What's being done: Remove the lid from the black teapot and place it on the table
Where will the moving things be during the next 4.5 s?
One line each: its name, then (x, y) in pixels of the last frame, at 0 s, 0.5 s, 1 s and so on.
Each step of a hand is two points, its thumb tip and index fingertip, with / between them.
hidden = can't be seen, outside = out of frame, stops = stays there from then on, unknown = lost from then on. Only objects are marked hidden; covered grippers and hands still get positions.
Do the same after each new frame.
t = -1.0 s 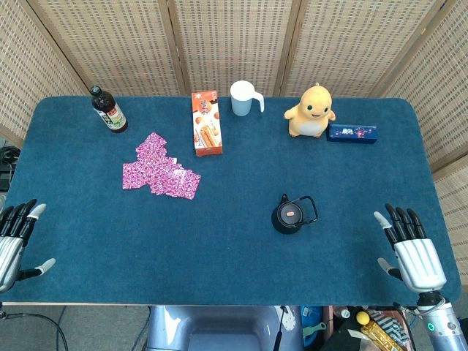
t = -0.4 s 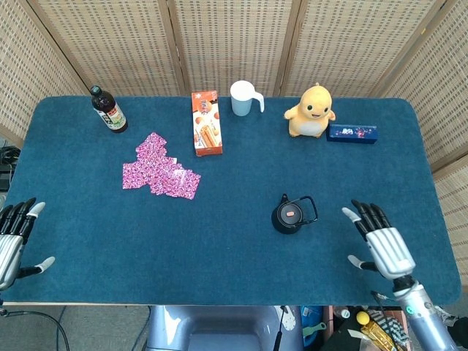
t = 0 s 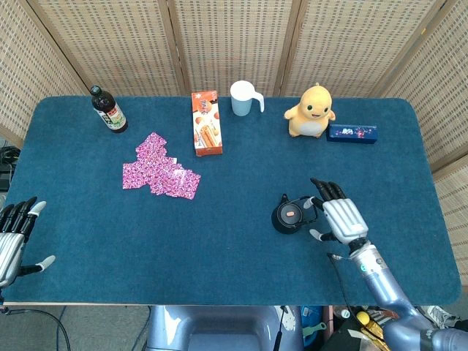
black teapot lid: (290, 214) (290, 214) (290, 214) (290, 214) (290, 214) (290, 214) (272, 213) (251, 224) stops
right robot hand: (311, 231)/(305, 207) (290, 219)/(287, 207) (286, 216)/(283, 208) (287, 217)/(285, 209) (289, 217)/(287, 211) (290, 216)/(288, 211) (271, 215)/(268, 210) (252, 227)/(249, 223) (278, 233)/(260, 191) (307, 230)/(288, 187)

